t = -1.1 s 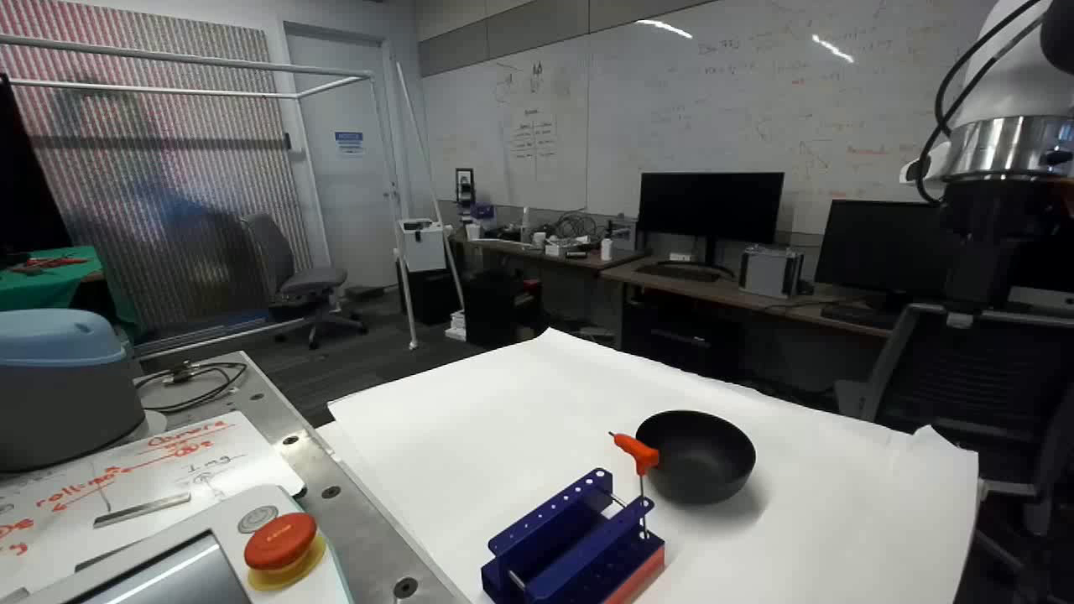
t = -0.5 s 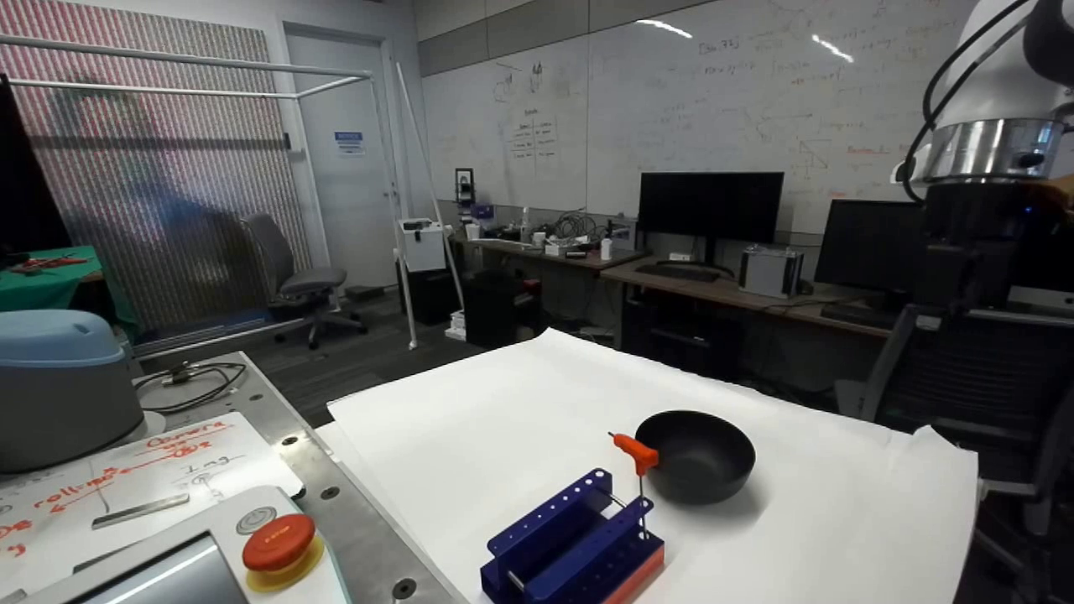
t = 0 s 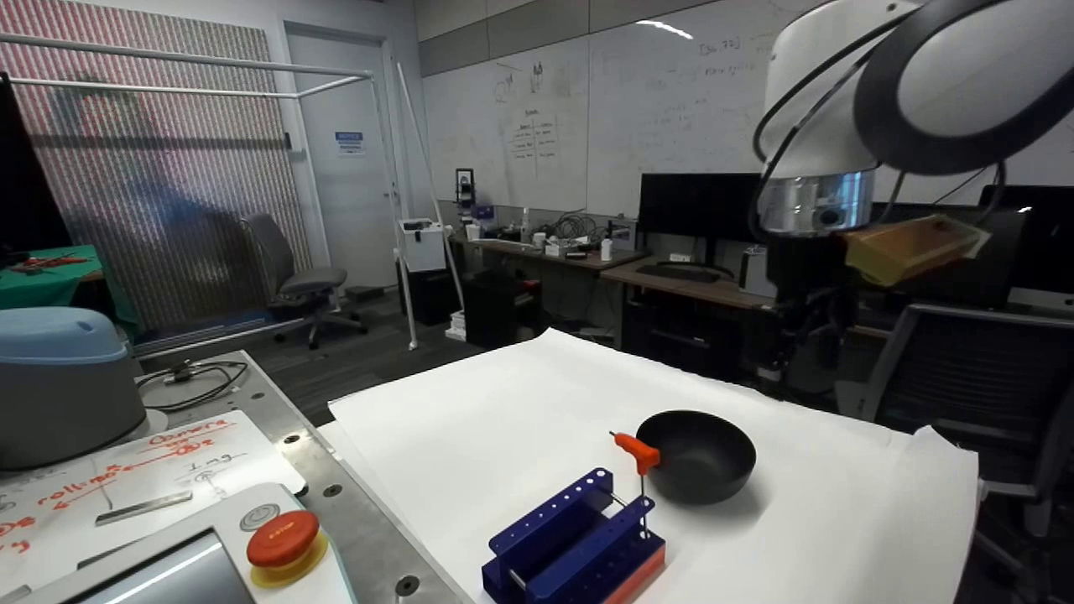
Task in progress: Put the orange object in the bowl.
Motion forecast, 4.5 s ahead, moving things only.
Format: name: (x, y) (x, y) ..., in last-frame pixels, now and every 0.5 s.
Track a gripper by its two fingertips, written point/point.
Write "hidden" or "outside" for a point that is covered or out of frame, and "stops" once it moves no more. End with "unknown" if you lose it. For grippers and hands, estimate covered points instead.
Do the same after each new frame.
orange T-handle hex key: (638, 460) (638, 460) (639, 461) (641, 459) (643, 455) (655, 447) (676, 434) (698, 421) (695, 426) (670, 449)
gripper: (823, 370)/(777, 398) (744, 425)/(702, 464) (693, 448)/(651, 490) (664, 448)/(624, 482) (651, 460)/(637, 473) (649, 427)/(639, 435) (685, 351)/(675, 358) (715, 389)/(705, 397) (702, 422)/(683, 438) (694, 418)/(650, 449)

